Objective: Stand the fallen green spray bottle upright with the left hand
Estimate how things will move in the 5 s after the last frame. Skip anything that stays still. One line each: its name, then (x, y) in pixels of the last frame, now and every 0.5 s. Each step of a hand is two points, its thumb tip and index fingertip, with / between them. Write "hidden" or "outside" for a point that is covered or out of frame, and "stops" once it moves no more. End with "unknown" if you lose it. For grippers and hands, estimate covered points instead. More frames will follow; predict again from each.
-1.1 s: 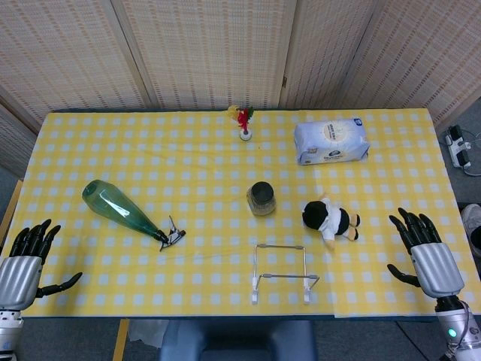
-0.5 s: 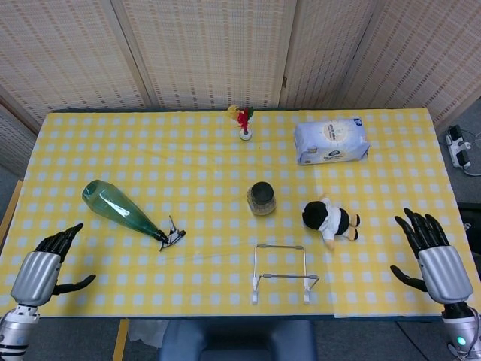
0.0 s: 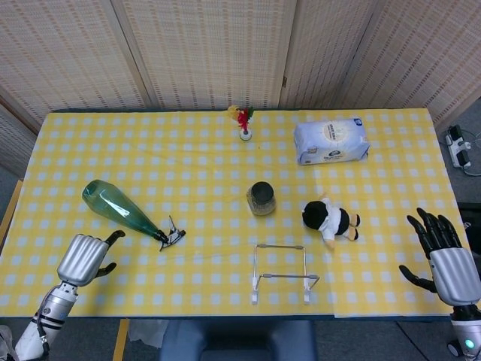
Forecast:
green spray bottle: (126, 211) (126, 211) (126, 211) (127, 211) (132, 210) (136, 206) (131, 213) (128, 215) (130, 212) (133, 209) (135, 207)
left robot hand: (115, 265)/(124, 235) (138, 249)/(147, 225) (144, 243)/(157, 219) (148, 238)/(159, 218) (147, 231)/(154, 214) (124, 214)/(126, 197) (116, 215)/(118, 199) (116, 215)/(118, 200) (119, 215)/(118, 195) (122, 218)/(119, 189) (114, 217)/(110, 181)
right robot hand: (400, 266)/(408, 216) (401, 263)/(411, 212) (408, 261)/(420, 210) (411, 260)/(423, 209) (406, 262)/(415, 211) (393, 269)/(398, 218) (391, 271)/(394, 220) (392, 272)/(395, 220) (393, 271)/(397, 220) (395, 271)/(399, 219) (397, 272)/(402, 220)

